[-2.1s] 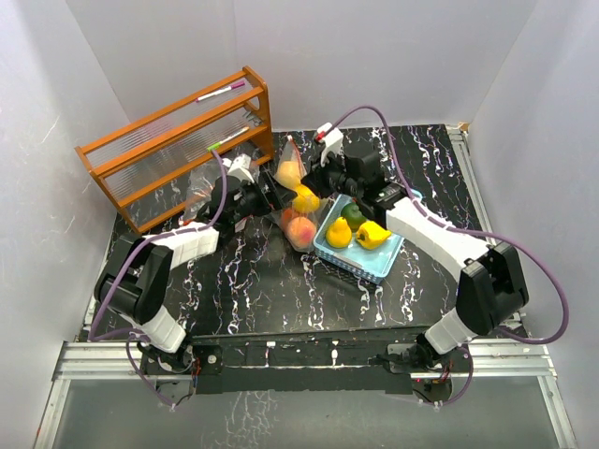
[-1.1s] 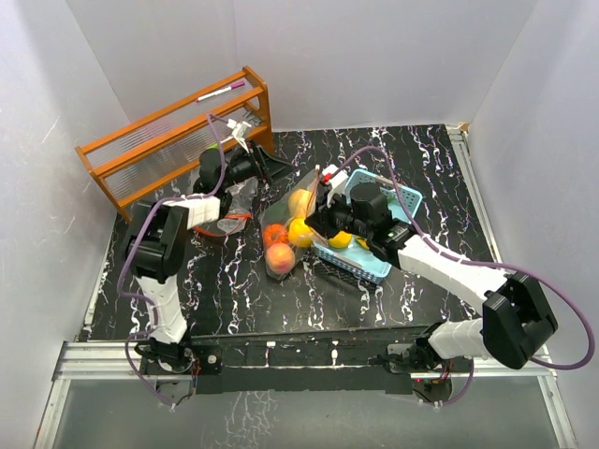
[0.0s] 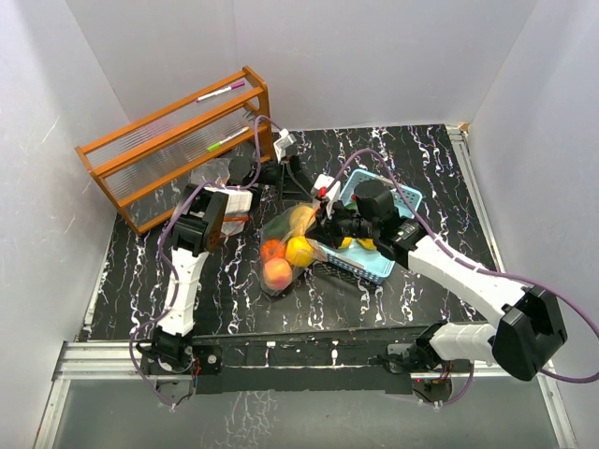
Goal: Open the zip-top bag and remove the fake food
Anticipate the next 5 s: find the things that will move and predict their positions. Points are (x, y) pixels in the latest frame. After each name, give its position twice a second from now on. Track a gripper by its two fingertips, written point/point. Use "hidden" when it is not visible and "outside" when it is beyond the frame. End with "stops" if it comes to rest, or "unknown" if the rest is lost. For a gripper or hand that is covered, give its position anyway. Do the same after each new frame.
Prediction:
clear zip-top bag of fake fruit: (288, 246) (287, 250) (290, 241) (291, 231) (295, 220) (299, 217) (301, 219) (304, 223) (306, 224) (305, 228) (305, 230)
light blue basket of fake produce: (368, 225) (368, 225) (368, 225) (369, 225) (376, 209) (383, 196) (387, 196) (396, 194) (401, 193) stops
fake peach: (277, 273) (273, 275) (274, 270) (274, 261) (280, 251) (292, 252) (294, 253) (295, 258) (297, 259) stops
fake yellow lemon: (299, 251) (298, 257) (298, 251) (297, 243) (302, 230) (308, 227) (310, 229) (313, 234) (315, 236) stops
fake pale yellow apple: (302, 220) (300, 229) (301, 222) (300, 211) (299, 199) (299, 198) (301, 200) (306, 205) (308, 206) stops
fake orange tomato: (273, 252) (270, 253) (272, 247) (275, 237) (280, 226) (285, 226) (287, 228) (289, 234) (291, 235) (290, 239) (290, 240)
robot's left gripper: (320, 193)/(314, 200) (316, 207)/(315, 207) (316, 200)/(316, 200) (312, 183)/(312, 183) (307, 172)/(307, 173) (304, 170)/(304, 170) (305, 173)/(305, 173) (310, 174)/(310, 174) (316, 175)/(317, 176) stops
robot's right gripper: (304, 234)/(305, 232) (309, 240)/(324, 227) (352, 211)/(357, 210) (337, 266)/(339, 265) (358, 256)/(360, 256) (375, 222)/(377, 222) (337, 207)/(338, 207) (365, 193)/(367, 193) (321, 161)/(339, 156) (308, 166)/(321, 162) (314, 165)/(321, 163)

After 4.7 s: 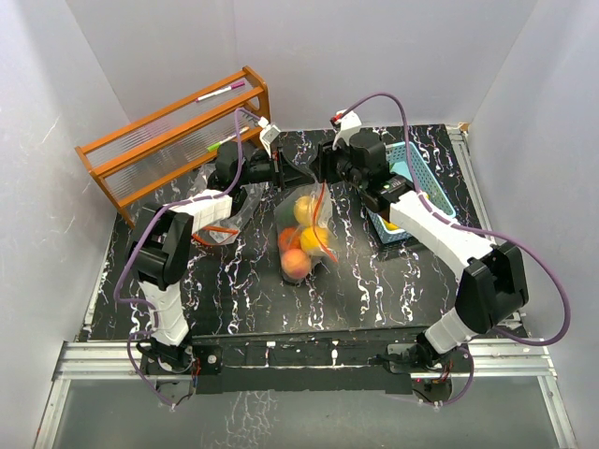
clear zip-top bag of fake fruit: (305, 230) (305, 230) (314, 222) (315, 210) (310, 211) (313, 225) (314, 230) (313, 230) (312, 227) (311, 226) (307, 224)
fake peach: (296, 264) (296, 263) (307, 255) (317, 241) (321, 240) (324, 255) (327, 258) (326, 257) (325, 254) (325, 252) (322, 251)
fake yellow lemon: (314, 240) (314, 240) (323, 232) (325, 217) (323, 214) (326, 229) (328, 231) (327, 231) (326, 229) (324, 227) (321, 225)
fake pale yellow apple: (307, 210) (308, 210) (314, 201) (309, 192) (300, 197) (302, 212) (301, 218) (301, 218) (300, 215) (299, 213) (295, 213)
fake orange tomato: (290, 240) (291, 239) (305, 234) (306, 224) (299, 224) (303, 239) (304, 244) (304, 244) (302, 241) stops
robot's left gripper: (315, 179)/(315, 180) (315, 178)/(315, 179) (310, 171)/(311, 179) (293, 158)/(294, 170) (291, 152)/(292, 164) (287, 154)/(290, 164) (290, 155)/(294, 167) (294, 158)/(296, 174) (297, 174)/(294, 190) (306, 178)/(305, 184) (305, 181)/(305, 182)
robot's right gripper: (310, 165)/(321, 161) (316, 164)/(319, 163) (316, 157)/(319, 155) (302, 142)/(304, 141) (298, 156)/(300, 154) (295, 171)/(297, 170) stops

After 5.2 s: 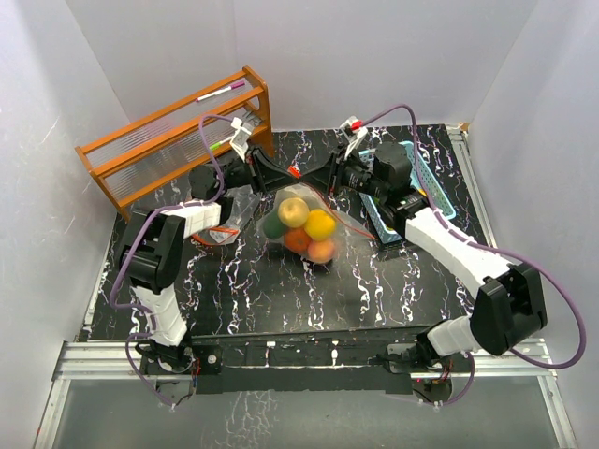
clear zip-top bag of fake fruit: (306, 223) (299, 213) (298, 211) (308, 220) (314, 226) stops
fake pale yellow apple: (293, 212) (288, 202) (288, 199) (296, 205) (301, 209) (301, 211) stops
robot's left gripper: (299, 177)/(299, 178) (282, 158)/(282, 158) (282, 161)/(283, 161) (293, 164)/(293, 164) (311, 179)/(311, 180) (311, 179)/(310, 180) (311, 179)/(311, 179) (312, 176)/(312, 177) (313, 181)/(313, 181) stops
robot's right gripper: (300, 176)/(302, 174) (322, 196)/(325, 194) (340, 224)/(343, 222) (340, 226)/(351, 219) (328, 200)/(331, 199) (328, 203)/(330, 202) (326, 209)/(330, 207) (327, 203)/(329, 201) (337, 190)/(347, 186) (338, 205)/(347, 201) (340, 209)/(348, 205)

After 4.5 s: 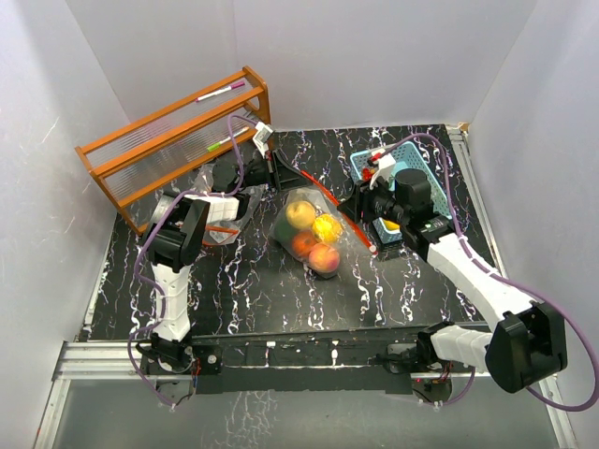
robot's right gripper: (338, 206)/(347, 201) (340, 209)/(348, 205) (342, 203)/(350, 199) (344, 201)/(353, 198) (345, 194)/(353, 191) (343, 215)/(351, 213) (342, 209)/(350, 205) (343, 213)/(351, 210) (351, 202)/(360, 199) (348, 213)/(358, 209) (347, 215)/(356, 211)

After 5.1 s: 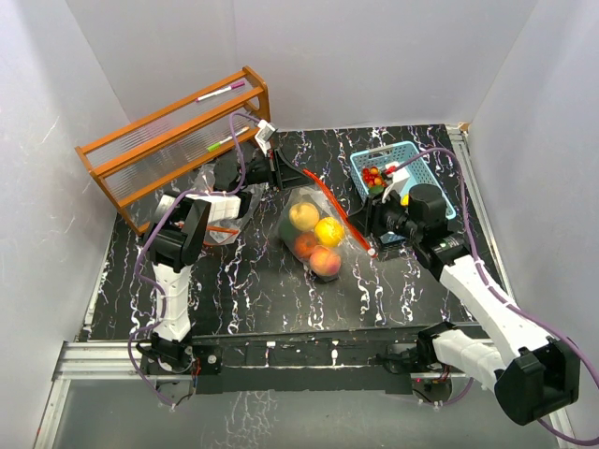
clear zip-top bag of fake fruit: (317, 227) (317, 227) (336, 215) (342, 201) (328, 202) (317, 207) (306, 206) (288, 204) (280, 205) (278, 206) (283, 209)
empty clear zip-top bag: (226, 206) (226, 206) (226, 206) (226, 206) (215, 200) (212, 198) (213, 199) (217, 203) (213, 209) (199, 213) (197, 211)
fake peach: (325, 261) (325, 261) (357, 246) (362, 233) (346, 232) (333, 237) (316, 239) (292, 241) (286, 238) (264, 235) (265, 235)
fake yellow lemon: (329, 231) (329, 231) (346, 218) (352, 207) (335, 207) (322, 214) (309, 215) (293, 213) (291, 215) (287, 218) (292, 221)
fake pale yellow apple: (303, 216) (303, 216) (316, 212) (326, 193) (316, 191) (307, 200) (301, 198) (287, 193) (276, 195) (276, 191) (285, 194)
fake orange tomato: (306, 245) (306, 245) (332, 238) (342, 223) hidden hidden hidden (279, 220) hidden (260, 216) (261, 216)
robot's left gripper: (316, 180)/(315, 181) (316, 180)/(315, 181) (307, 172)/(305, 174) (280, 157)/(284, 153) (299, 182)/(313, 172) (296, 189)/(306, 180) (302, 184)/(302, 184) (287, 178)/(288, 177) (257, 165)/(258, 165) (272, 196)/(274, 195) (287, 192)/(289, 192)
robot's right gripper: (346, 217)/(355, 213) (344, 221)/(350, 219) (346, 184)/(348, 183) (352, 169)/(354, 168) (317, 180)/(319, 179) (297, 194)/(299, 193) (299, 192)/(301, 191) (297, 188)/(299, 187) (250, 199)/(252, 198) (316, 214)/(318, 214) (320, 202)/(333, 201)

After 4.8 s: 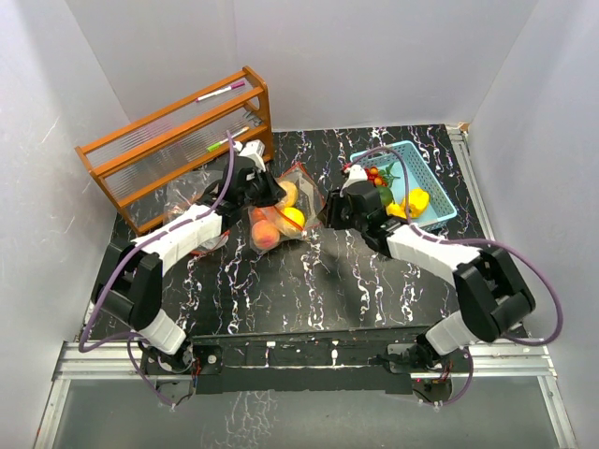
clear zip-top bag of fake fruit: (283, 209) (284, 211) (285, 214) (283, 218) (279, 221) (277, 223) (276, 224) (280, 229) (282, 231) (280, 228) (280, 225)
fake pale yellow apple: (285, 194) (287, 195) (290, 196) (290, 198) (285, 199) (281, 200) (279, 200) (283, 206) (286, 210) hidden hidden
fake orange tomato: (261, 216) (262, 217) (263, 218) (262, 222) (259, 225) (256, 226) (256, 226) (260, 230) stops
robot's left gripper: (283, 192)/(285, 192) (291, 196)/(292, 196) (292, 197)/(293, 197) (291, 204)/(292, 204) (284, 209)/(285, 209) (279, 209)/(281, 209) (276, 211)/(277, 211) (279, 218)/(280, 218) (283, 214)/(284, 214) (282, 211)/(284, 211) (283, 206)/(285, 206)
robot's right gripper: (319, 214)/(327, 214) (315, 192)/(317, 192) (301, 211)/(304, 211) (290, 210)/(295, 209) (284, 212)/(291, 211) (276, 212)/(300, 208) (272, 213)/(292, 209) (277, 223)/(302, 217) (274, 240)/(294, 234) (275, 243)/(296, 237) (280, 220)/(302, 214)

